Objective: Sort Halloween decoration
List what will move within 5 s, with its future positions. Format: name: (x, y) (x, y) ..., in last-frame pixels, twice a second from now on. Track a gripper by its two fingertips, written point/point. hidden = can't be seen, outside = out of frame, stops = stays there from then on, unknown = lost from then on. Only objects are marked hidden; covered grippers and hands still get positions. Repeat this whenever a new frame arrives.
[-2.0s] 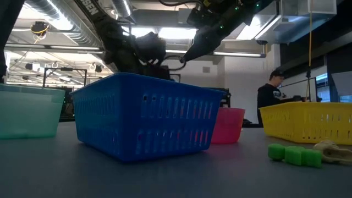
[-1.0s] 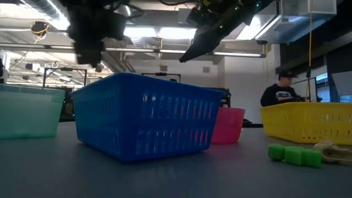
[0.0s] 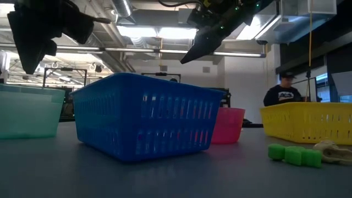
robot's left gripper: (28, 75)/(26, 71) (74, 79)/(75, 73) (93, 78)/(96, 72) (96, 77)/(99, 71) (96, 77)/(99, 71) (99, 76)/(102, 72) stops
robot's right gripper: (182, 62)/(182, 62) (183, 62)/(182, 63) (173, 53)/(173, 57) (168, 81)/(175, 86) (165, 102)/(175, 106) (167, 121)/(178, 124) (166, 126)/(177, 128) (167, 134)/(178, 135) (167, 135)/(179, 136) (172, 136)/(176, 136) (172, 135)/(175, 136)

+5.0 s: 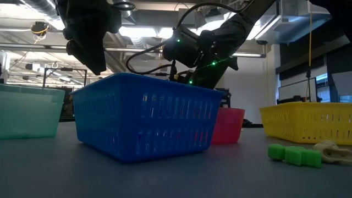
robot's right gripper: (172, 135)/(175, 136) (169, 132)/(172, 132) (160, 120)/(164, 120) (160, 117)/(163, 118) (156, 117)/(167, 119) (153, 134)/(166, 134) (159, 136)/(163, 136) (160, 135)/(162, 135) (164, 123)/(165, 123) (176, 110)/(176, 110) (197, 101)/(197, 101)

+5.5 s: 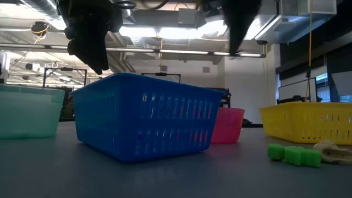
black toy spider: (235, 54) (261, 66) (287, 78) hidden hidden hidden hidden hidden hidden hidden hidden
robot's left gripper: (101, 76)/(105, 70) (124, 63)/(130, 53) (142, 47)/(147, 34) (155, 33)/(160, 20) (155, 33)/(160, 20) (155, 34)/(160, 22) (156, 38)/(162, 27) stops
robot's right gripper: (232, 56)/(232, 56) (291, 68)/(291, 68) (294, 83)/(293, 83) (298, 85)/(290, 82) (284, 64)/(277, 63) (245, 78)/(242, 77) (233, 103)/(233, 104) (231, 122)/(231, 122) (233, 131)/(233, 130) stops

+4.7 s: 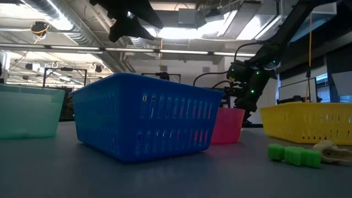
robot's left gripper: (156, 39)/(162, 28) (156, 39)/(162, 28) (156, 39)/(162, 28) (156, 39)/(162, 28) (156, 39)/(162, 28) (156, 39)/(162, 28) (161, 32)/(162, 27) (171, 18)/(170, 11) (170, 18)/(169, 9) stops
robot's right gripper: (233, 131)/(233, 131) (233, 131)/(233, 131) (231, 127)/(231, 127) (229, 125)/(229, 126) (222, 114)/(222, 114) (200, 92)/(199, 93) (180, 45)/(179, 47) (171, 13)/(170, 15) stops

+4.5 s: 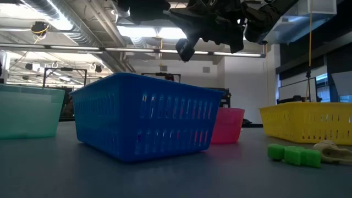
small black decoration: (166, 12) (166, 12) (167, 12) (166, 12) (164, 12) (109, 36) (40, 57) hidden hidden hidden hidden
robot's left gripper: (171, 17)/(169, 8) (170, 15)/(169, 9) (170, 13)/(170, 12) (170, 13)/(170, 12) (169, 14)/(169, 13) (127, 24)/(127, 24) (41, 58)/(41, 58) (48, 65)/(46, 57) (60, 69)/(59, 60) (65, 69)/(65, 61) (66, 69)/(67, 60)
robot's right gripper: (171, 12)/(170, 14) (171, 12)/(170, 15) (171, 12)/(170, 15) (171, 12)/(170, 15) (169, 12)/(164, 24) (176, 26)/(171, 38) (175, 51)/(173, 61) (177, 62)/(175, 70) (184, 73)/(183, 76) (201, 98)/(197, 96) (207, 119)/(201, 117)

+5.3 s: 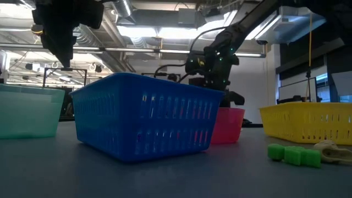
robot's left gripper: (67, 68)/(68, 60) (67, 68)/(68, 60) (67, 68)/(68, 60) (72, 69)/(73, 61) (76, 68)/(78, 61) (78, 68)/(80, 61) stops
robot's right gripper: (208, 127)/(202, 126) (209, 132)/(204, 130) (208, 131)/(206, 131) (195, 113)/(193, 112) (194, 98)/(190, 97) (215, 95)/(207, 95) (216, 96)/(202, 96) (247, 90)/(227, 96) (276, 37)/(252, 49) (350, 17)/(319, 30) outside

